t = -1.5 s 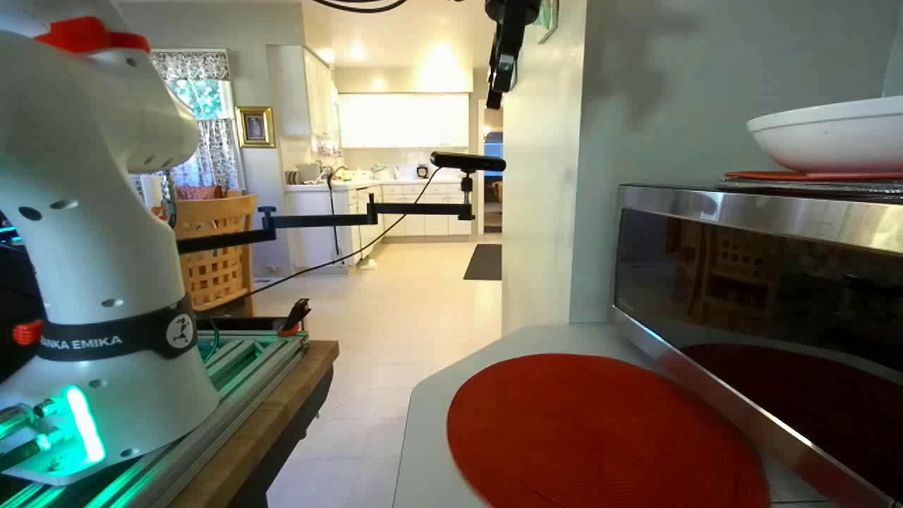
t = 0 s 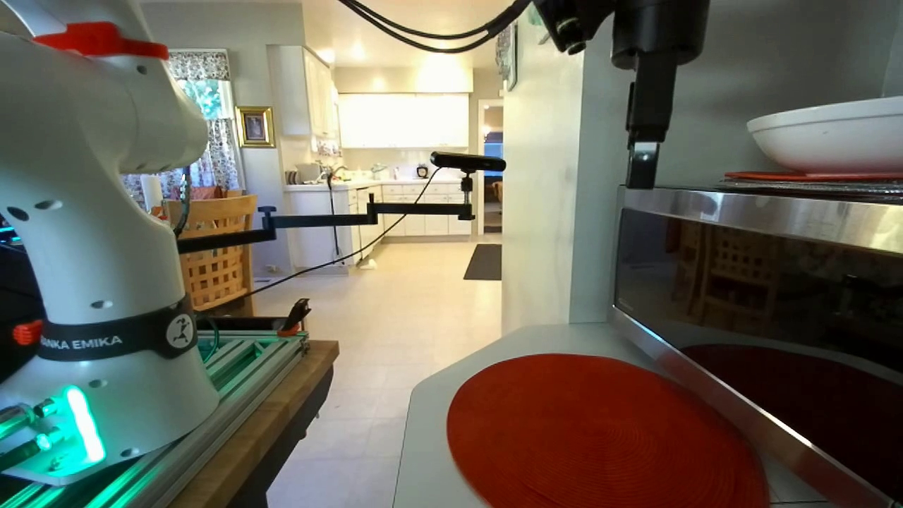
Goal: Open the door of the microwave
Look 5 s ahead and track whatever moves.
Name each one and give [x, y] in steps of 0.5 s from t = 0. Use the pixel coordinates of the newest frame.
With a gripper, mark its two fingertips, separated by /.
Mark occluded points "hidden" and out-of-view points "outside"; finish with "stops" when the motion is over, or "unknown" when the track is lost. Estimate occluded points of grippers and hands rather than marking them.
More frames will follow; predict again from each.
gripper: [642, 188]/[637, 186] [635, 257]/[627, 246] [654, 233]/[633, 231] [691, 274]/[655, 270] [743, 366]/[688, 341] [791, 443]/[723, 392] [791, 489]/[728, 423] [775, 502]/[718, 434] outside outside outside

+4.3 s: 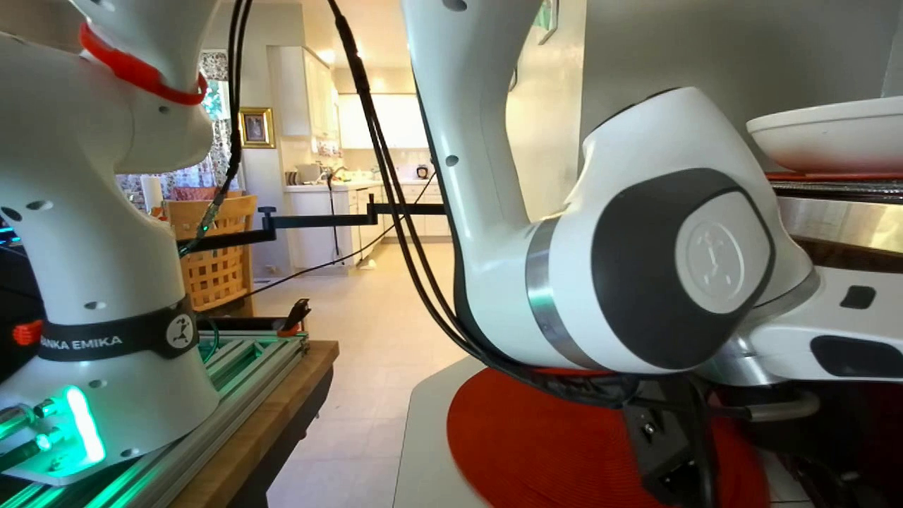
gripper: outside outside outside outside outside outside outside outside outside [743, 466]/[742, 465] [668, 465]/[667, 464]

